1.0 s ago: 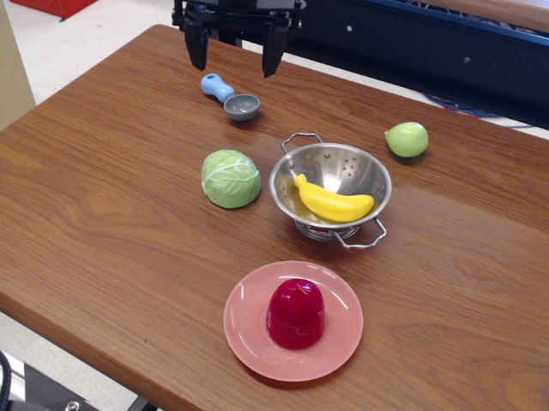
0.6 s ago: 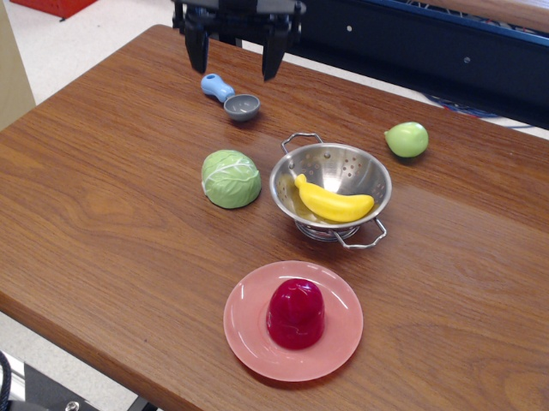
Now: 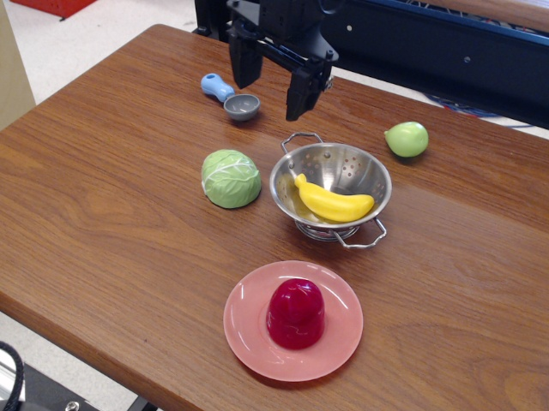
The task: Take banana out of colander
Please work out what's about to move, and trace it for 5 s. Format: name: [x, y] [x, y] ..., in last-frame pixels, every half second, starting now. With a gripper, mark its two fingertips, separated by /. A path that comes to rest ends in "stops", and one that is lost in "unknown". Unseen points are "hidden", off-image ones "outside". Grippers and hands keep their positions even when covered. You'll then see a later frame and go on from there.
yellow toy banana: [334, 202] [334, 202] [334, 202] [334, 202] [334, 202] [333, 193] [327, 191] [316, 122] [262, 101] [205, 114] [148, 127]
black robot gripper: [245, 86]/[295, 119] [283, 102]/[305, 144] [317, 126]/[309, 169] [334, 149]/[325, 198] [339, 165]/[329, 215] [338, 176]/[332, 217] [333, 191]/[331, 218] [321, 125]/[326, 147] [265, 106]/[272, 128] [207, 119]/[213, 139] [149, 132]/[154, 151]

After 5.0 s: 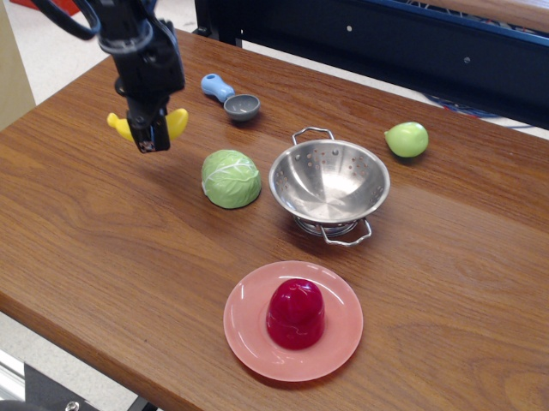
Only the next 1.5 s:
yellow toy banana: [148, 127] [150, 147] stops
black robot gripper: [149, 132]/[154, 151] [151, 153]/[157, 171] [152, 142]/[162, 179] [148, 116]/[168, 153]

